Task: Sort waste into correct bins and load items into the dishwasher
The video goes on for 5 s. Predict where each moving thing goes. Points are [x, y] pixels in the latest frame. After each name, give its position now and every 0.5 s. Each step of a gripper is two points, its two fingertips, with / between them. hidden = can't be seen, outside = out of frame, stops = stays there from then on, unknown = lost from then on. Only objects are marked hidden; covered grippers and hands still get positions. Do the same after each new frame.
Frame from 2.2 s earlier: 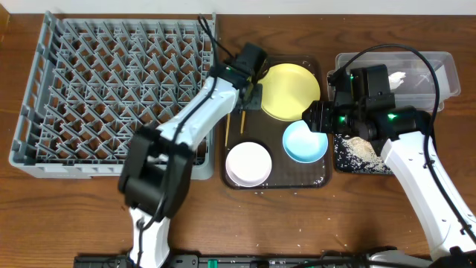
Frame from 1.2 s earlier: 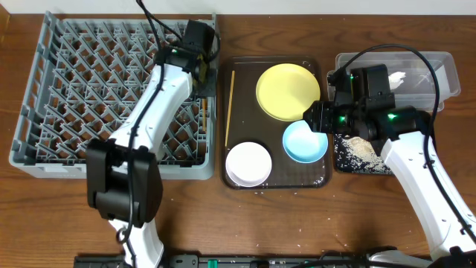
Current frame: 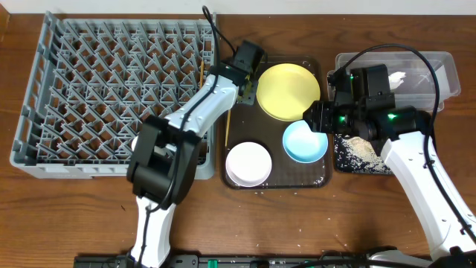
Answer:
wooden chopstick: [230, 109] [234, 110] [242, 107] [236, 109] [233, 109] [233, 109] [234, 110] [238, 110] stops
robot's left gripper: [230, 87]/[245, 91] [234, 97]/[240, 99] [244, 101]/[245, 101] [226, 70]/[229, 70] [219, 75]/[231, 76] [233, 92]/[244, 94] [232, 100]/[243, 102] [239, 106]/[243, 106] [238, 96]/[241, 97] [222, 80]/[237, 82] [234, 106]/[247, 110]

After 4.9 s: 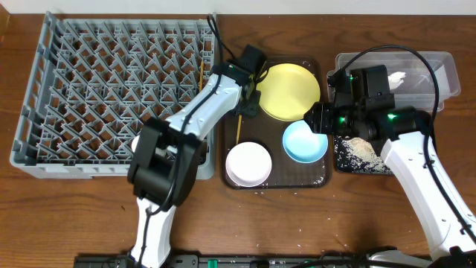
wooden chopstick: [241, 110] [243, 109] [239, 109] [207, 95] [204, 104] [206, 111] [207, 116] stops
light blue bowl: [305, 141] [305, 141] [305, 141] [305, 141] [305, 141] [305, 141] [305, 141] [305, 141] [302, 141] [284, 130] [225, 92]
robot's left gripper: [234, 104]/[248, 107] [242, 111]/[244, 111] [240, 102]/[242, 102] [207, 85]/[208, 86] [199, 98]/[205, 99] [200, 79]/[212, 81] [268, 109]/[283, 115] [275, 124]/[290, 130] [283, 133]/[288, 135] [279, 127]/[280, 128] [172, 85]/[173, 85]
robot's right gripper: [305, 117]/[320, 119] [305, 117]/[321, 119] [305, 117]/[321, 119] [305, 117]/[321, 119] [305, 118]/[321, 119] [305, 118]/[321, 119] [317, 120]/[339, 127] [382, 115]/[404, 142] [379, 114]/[402, 142] stops

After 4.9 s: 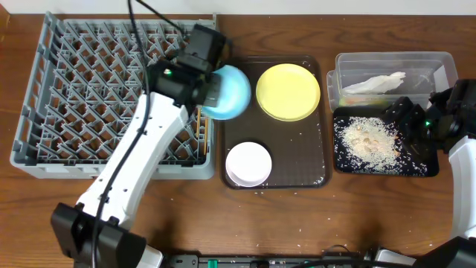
light blue bowl: [225, 92] hidden [140, 86] [151, 84] [149, 86] stops
robot's left gripper: [197, 86]/[199, 86] [124, 78]/[125, 78] [126, 80]/[127, 80] [137, 78]/[138, 79] [136, 84]/[137, 84] [133, 83]/[134, 83] [136, 81]/[137, 81] [136, 86]/[137, 86] [137, 85]/[138, 85] [138, 83]/[139, 83] [137, 81]/[138, 81]

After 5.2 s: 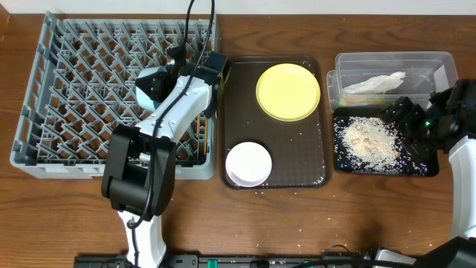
light blue bowl: [151, 89] [161, 94] [171, 99] [177, 102] [180, 103] stops
pale pink bowl: [248, 164] [248, 164] [248, 164] [248, 164] [248, 164] [248, 164] [248, 164] [248, 164] [256, 163] [271, 162] [271, 162]
robot's left gripper: [139, 84]/[140, 84] [159, 92]/[166, 95] [175, 97]/[189, 100] [198, 94]/[200, 94] [162, 90]/[163, 90] [184, 101]/[185, 101] [201, 95]/[203, 95] [242, 143]/[243, 143] [274, 166]/[275, 166] [271, 142]/[285, 148] [242, 152]/[256, 155]

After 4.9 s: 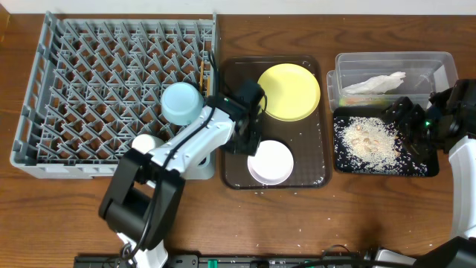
pale pink bowl: [271, 162] [272, 161] [273, 159] hidden [93, 93] [90, 92] [68, 96] [76, 94] [84, 91] [91, 89] [98, 92]
robot's left gripper: [241, 146]/[255, 150] [258, 155]/[259, 156] [243, 125]/[245, 125] [105, 93]/[107, 93] [80, 95]/[81, 95] [76, 93]/[77, 93] [57, 101]/[58, 101] [63, 100]/[64, 100] [75, 91]/[76, 91] [81, 88]/[83, 88] [93, 87]/[107, 90]

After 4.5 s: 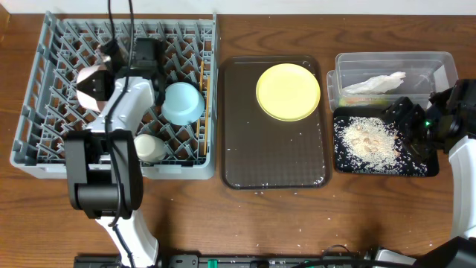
pale pink bowl: [91, 89] [98, 92] [105, 95] [106, 96] [113, 99] [118, 101] [120, 101] hidden hidden hidden hidden
robot's left gripper: [81, 88]/[83, 88] [93, 87]/[107, 90] [144, 77]/[146, 77] [76, 92]/[77, 92] [97, 97]/[98, 96] [116, 96]/[117, 95] [105, 92]/[106, 92] [126, 98]/[127, 98] [121, 101]/[130, 98] [131, 93]/[159, 90] [167, 106]/[193, 106]
robot's right gripper: [379, 114]/[401, 142] [379, 114]/[401, 142] [379, 114]/[401, 142] [379, 114]/[401, 142] [379, 114]/[401, 142] [379, 114]/[401, 142] [379, 114]/[401, 142] [379, 114]/[401, 142] [379, 114]/[401, 142] [379, 114]/[401, 142] [384, 100]/[406, 128]

